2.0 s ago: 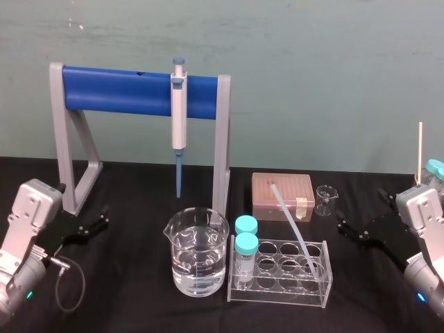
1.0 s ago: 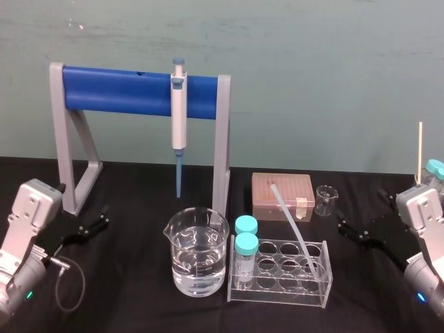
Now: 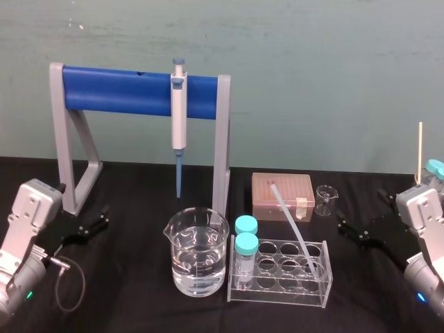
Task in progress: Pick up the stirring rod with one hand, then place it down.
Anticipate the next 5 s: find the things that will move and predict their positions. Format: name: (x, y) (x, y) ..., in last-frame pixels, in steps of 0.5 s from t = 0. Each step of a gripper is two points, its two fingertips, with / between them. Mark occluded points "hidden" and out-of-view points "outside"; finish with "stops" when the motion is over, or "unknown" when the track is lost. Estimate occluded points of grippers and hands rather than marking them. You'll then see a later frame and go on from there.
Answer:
robot's right gripper: (339, 210)/(377, 191) (339, 210)/(377, 191) (336, 198)/(375, 176) (321, 194)/(360, 168) (286, 210)/(321, 176) (274, 206)/(306, 175) (271, 207)/(300, 179) (270, 208)/(298, 181) (269, 207)/(297, 181) (269, 208)/(296, 182) (270, 206)/(293, 183)

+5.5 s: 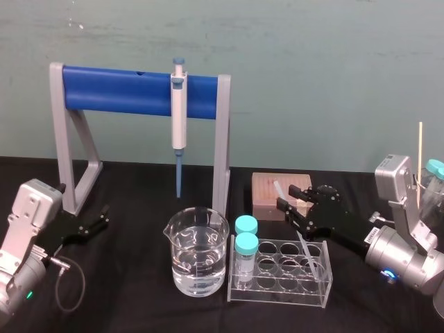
translucent white stirring rod: (298, 231) (300, 230) (302, 226) (307, 213) (313, 196) (319, 180) stops
robot's right gripper: (277, 200)/(288, 189) (284, 197)/(286, 194) (284, 196)/(286, 193) (290, 179)/(293, 177) (295, 153)/(298, 151) (314, 142)/(317, 140) (316, 146)/(319, 144) stops

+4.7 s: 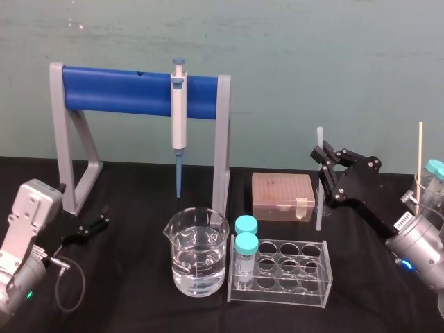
translucent white stirring rod: (321, 179) (321, 179) (321, 179) (319, 181) (314, 187) (310, 193) (311, 196) (310, 199) (309, 206) (307, 215) (305, 223)
robot's right gripper: (315, 147)/(319, 144) (315, 147)/(319, 144) (315, 147)/(319, 144) (315, 147)/(319, 144) (307, 152)/(311, 149) (303, 161)/(306, 159) (304, 164)/(307, 161) (302, 167)/(305, 164) (302, 173)/(305, 171) (297, 183)/(300, 180) (295, 192)/(297, 190)

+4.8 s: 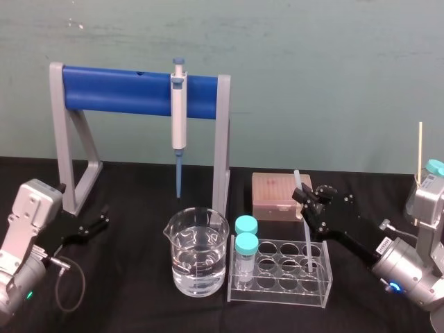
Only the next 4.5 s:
translucent white stirring rod: (305, 221) (305, 226) (305, 225) (300, 228) (296, 233) stops
robot's right gripper: (295, 189)/(298, 186) (294, 194)/(297, 192) (294, 194)/(297, 192) (288, 196)/(299, 186) (281, 202)/(305, 180) (280, 204)/(307, 179) (283, 193)/(314, 163) (322, 169)/(361, 151) (332, 192)/(370, 184) (325, 202)/(361, 192)

